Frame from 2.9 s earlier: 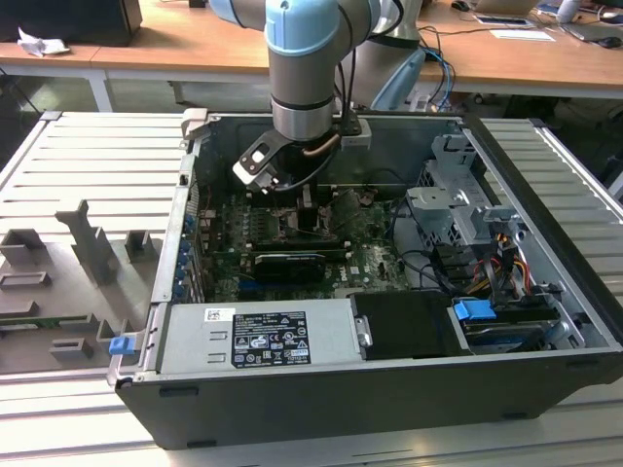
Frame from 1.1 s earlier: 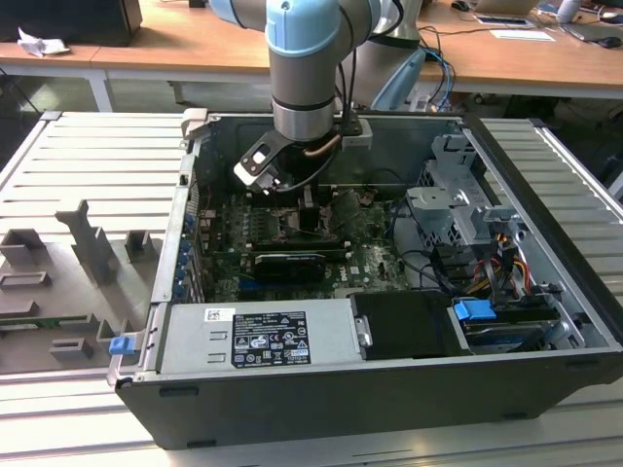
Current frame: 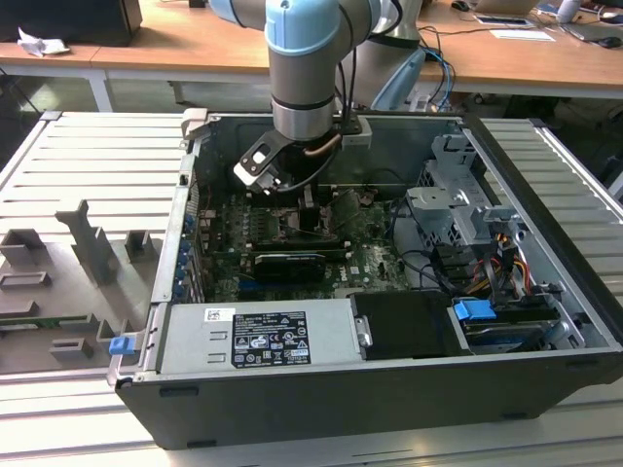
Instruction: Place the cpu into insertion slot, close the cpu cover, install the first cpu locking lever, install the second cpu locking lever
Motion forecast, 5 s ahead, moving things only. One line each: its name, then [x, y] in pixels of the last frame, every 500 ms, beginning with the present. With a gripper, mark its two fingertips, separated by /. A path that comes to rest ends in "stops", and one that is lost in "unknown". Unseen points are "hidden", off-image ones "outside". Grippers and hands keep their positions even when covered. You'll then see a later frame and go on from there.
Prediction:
gripper: [307, 235]/[304, 216] [307, 236]/[304, 216] [307, 236]/[304, 216] [307, 236]/[303, 213] [307, 233]/[304, 212] [305, 222]/[305, 221] [305, 220]/[305, 220] [305, 220]/[305, 220] [305, 217]/[305, 217] stops

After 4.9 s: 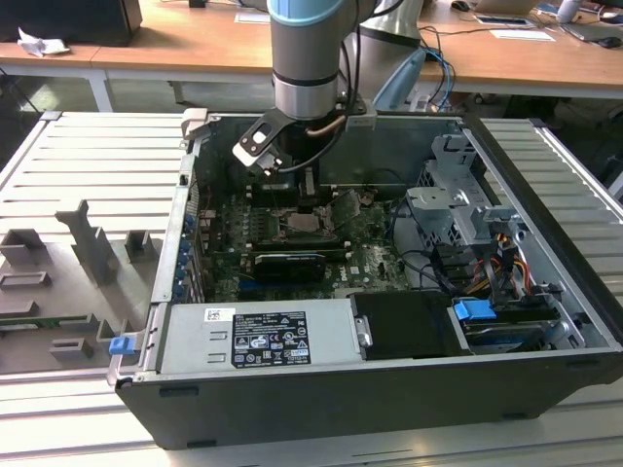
gripper: [306, 213]/[306, 212] [306, 208]/[306, 208] [307, 195]/[307, 195] [311, 186]/[311, 186] [321, 186]/[321, 186] [321, 187]/[321, 187] [321, 187]/[321, 187] [323, 188]/[323, 188] [333, 191]/[333, 191] [345, 194]/[345, 194] [359, 195]/[359, 195]

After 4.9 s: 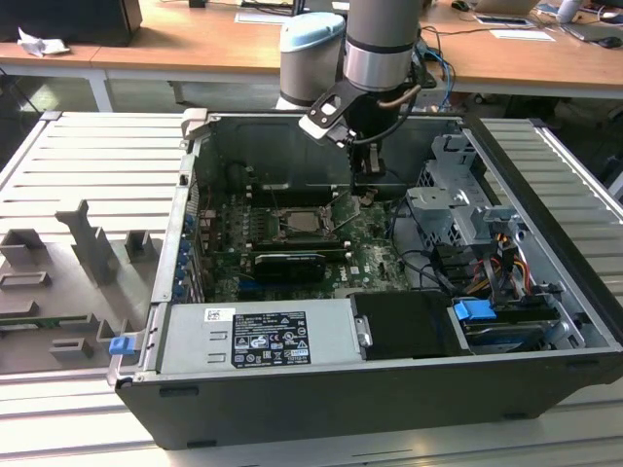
gripper: [357, 195]/[357, 195] [362, 197]/[361, 196] [366, 198]/[366, 197] [371, 200]/[371, 200] [368, 205]/[368, 204] [361, 205]/[361, 204] [358, 205]/[358, 205] stops

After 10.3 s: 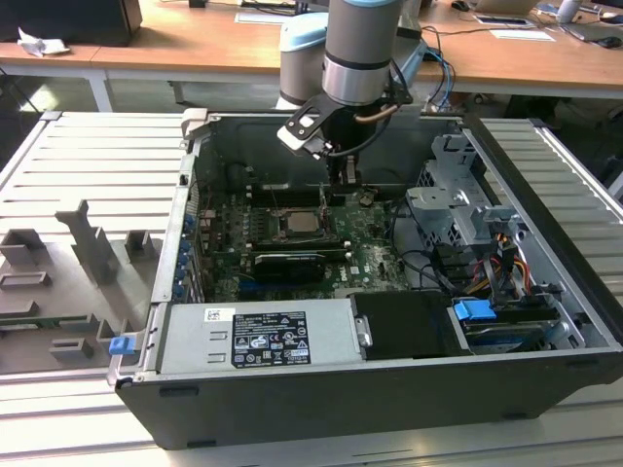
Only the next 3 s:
hinged metal CPU cover: [323, 204] [311, 215] [304, 222] stops
gripper: [336, 205]/[336, 205] [334, 208]/[334, 207] [327, 210]/[327, 210] [315, 210]/[315, 210] [307, 211]/[307, 210] [301, 211]/[301, 210] [301, 207]/[301, 207]

